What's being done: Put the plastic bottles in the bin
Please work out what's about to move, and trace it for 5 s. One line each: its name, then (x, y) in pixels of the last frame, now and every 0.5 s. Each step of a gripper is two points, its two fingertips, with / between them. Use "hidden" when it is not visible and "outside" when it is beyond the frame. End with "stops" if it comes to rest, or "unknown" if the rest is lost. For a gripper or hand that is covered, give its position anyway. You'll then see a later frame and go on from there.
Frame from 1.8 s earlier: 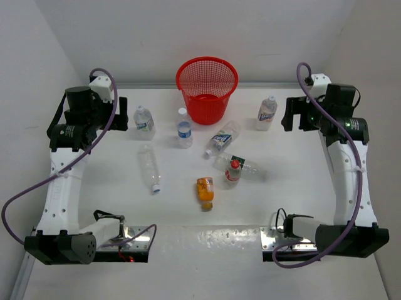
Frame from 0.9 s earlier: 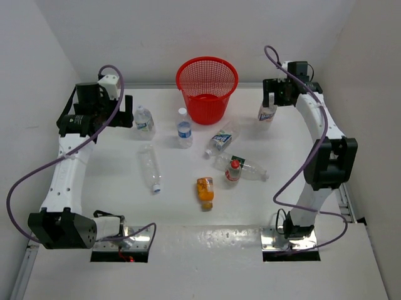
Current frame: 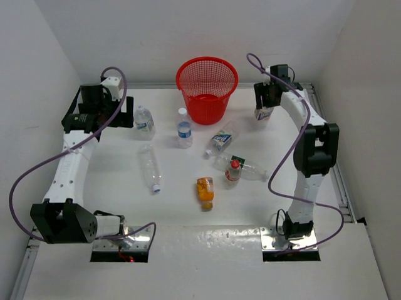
clear bottle with orange and blue label: (264, 111) (244, 53) (221, 64) (209, 90) (208, 100) stops
clear bottle with blue and white label: (144, 122) (144, 122) (144, 122) (144, 122) (144, 118) (152, 82) (179, 38) (202, 87) stops
clear bottle with green label: (241, 167) (241, 167) (241, 167) (241, 167) (241, 167) (241, 167) (241, 167) (241, 167) (241, 167) (242, 166) (248, 139)
robot's left gripper: (108, 116)/(132, 118) (109, 114)/(132, 117) (107, 118)/(131, 120) (117, 115)/(138, 118) (133, 117)/(150, 119) (129, 60)/(144, 64) (184, 39)/(199, 45) (184, 44)/(206, 54) (147, 60)/(173, 71) (136, 69)/(162, 79) (133, 80)/(158, 88)
robot's right gripper: (260, 106)/(273, 103) (255, 42)/(272, 36) (209, 65)/(221, 56) (203, 68)/(222, 56) (248, 54)/(276, 41) (258, 115)/(279, 107) (260, 130)/(280, 122) (260, 156)/(277, 144) (253, 172)/(265, 158) (248, 175)/(256, 163) (258, 161)/(264, 150)

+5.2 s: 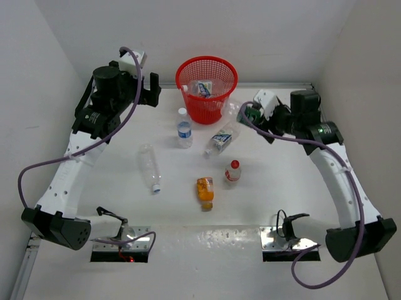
clear bottle with green label: (251, 114) (219, 77) (210, 69) stops
orange juice bottle: (206, 193) (206, 193) (206, 193) (206, 193) (206, 193) (206, 193) (206, 193) (206, 187) (221, 106) (222, 60) (217, 80)
robot's left gripper: (134, 79)/(159, 87) (133, 82)/(158, 89) (129, 86)/(154, 92) (133, 93)/(156, 102) (186, 150)/(184, 174) (206, 184)/(188, 199) (215, 186)/(197, 193) (214, 189)/(200, 192) (220, 85)/(223, 109) (218, 59)/(228, 68) (212, 60)/(226, 69)
robot's right gripper: (258, 129)/(267, 116) (229, 78)/(238, 66) (225, 71)/(233, 52) (238, 48)/(255, 30) (258, 109)/(278, 97) (269, 114)/(289, 107) (268, 116)/(287, 109) (267, 116)/(286, 108) (266, 113)/(285, 106) (264, 108)/(284, 101) (262, 110)/(281, 104)

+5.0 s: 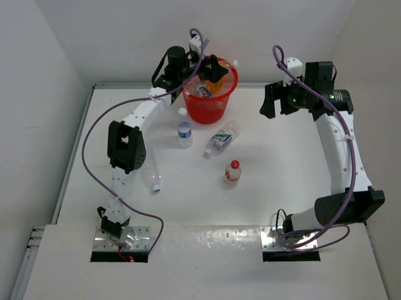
orange juice bottle: (217, 80) (224, 85) (224, 85) (224, 85) (224, 85) (224, 85) (224, 87) (225, 83) stops
bottle with red cap: (233, 172) (233, 172) (233, 172) (234, 172) (232, 159) (211, 82) (206, 87) (210, 93) stops
water bottle with blue label: (184, 129) (184, 129) (184, 129) (184, 129) (184, 129) (184, 129) (184, 129) (184, 129) (184, 129) (180, 124) (185, 96)
robot's left gripper: (212, 60)/(226, 69) (174, 43)/(192, 52) (143, 63)/(164, 76) (137, 72)/(158, 83) (135, 77)/(156, 88) (132, 84)/(153, 93) (129, 92)/(150, 100) (150, 107)/(166, 120) (174, 110)/(187, 121) (180, 109)/(188, 115) (157, 22)/(170, 34)
robot's right gripper: (262, 110)/(281, 104) (244, 133)/(259, 124) (229, 163)/(240, 149) (227, 172)/(239, 162) (227, 160)/(235, 153) (210, 60)/(221, 53) (203, 79)/(214, 73) (213, 65)/(231, 59) (245, 74)/(265, 70) (246, 85)/(265, 81) (244, 91)/(263, 87)

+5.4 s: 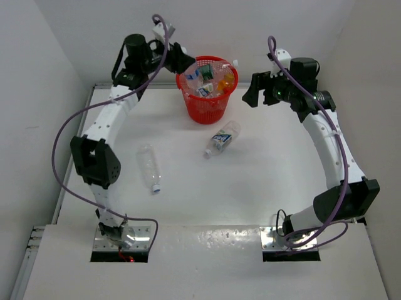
clear bottle with blue and white label: (204, 90) (205, 91) (210, 93) stops
clear bottle with green label: (209, 72) (210, 73) (213, 75) (213, 78) stops
bottle with red cap: (211, 94) (211, 94) (218, 95) (223, 97) stops
water bottle with blue label: (191, 71) (194, 76) (197, 84) (197, 88) stops
clear unlabelled bottle: (150, 168) (150, 168) (150, 168) (150, 168) (150, 168) (150, 168) (150, 168) (154, 160) (185, 101) (217, 70) (219, 69)
red mesh bin: (207, 90) (208, 90) (213, 92) (215, 94) stops
robot's left gripper: (185, 52)/(194, 58) (191, 64)/(199, 69) (194, 71)/(200, 75) (189, 74)/(200, 76) (131, 38)/(152, 53) (161, 171)/(148, 191) (164, 176)/(146, 190) (159, 172)/(148, 181) (198, 88)/(195, 106) (222, 42)/(227, 50) (215, 53)/(221, 52)
robot's right gripper: (245, 96)/(263, 92) (245, 99)/(263, 94) (245, 100)/(263, 95) (245, 100)/(263, 95) (245, 107)/(263, 102) (248, 118)/(265, 111) (248, 121)/(265, 114) (247, 120)/(264, 113) (248, 118)/(265, 110) (251, 110)/(269, 106) (251, 111)/(268, 106)

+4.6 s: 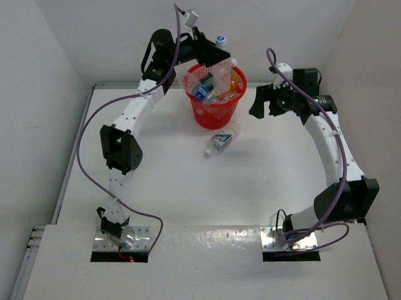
clear unlabelled bottle: (221, 67) (219, 69) (214, 84) stops
clear bottle with blue and white label: (223, 139) (223, 139) (223, 139) (223, 139) (223, 139) (223, 139) (223, 139) (224, 139) (246, 73) (244, 45) (230, 60)
robot's left gripper: (222, 48)/(228, 53) (214, 52)/(220, 52) (208, 52)/(218, 51) (161, 12)/(179, 16) (130, 19)/(154, 30) (129, 41)/(150, 49) (123, 44)/(144, 53) (119, 47)/(140, 56) (125, 57)/(144, 65) (127, 63)/(144, 70) (127, 65)/(144, 71)
robot's right gripper: (251, 110)/(269, 106) (251, 111)/(268, 106) (251, 111)/(268, 106) (241, 117)/(255, 106) (230, 146)/(228, 127) (226, 152)/(216, 135) (226, 151)/(213, 138) (228, 156)/(219, 147) (233, 66)/(243, 48) (234, 41)/(248, 35) (217, 51)/(230, 45)

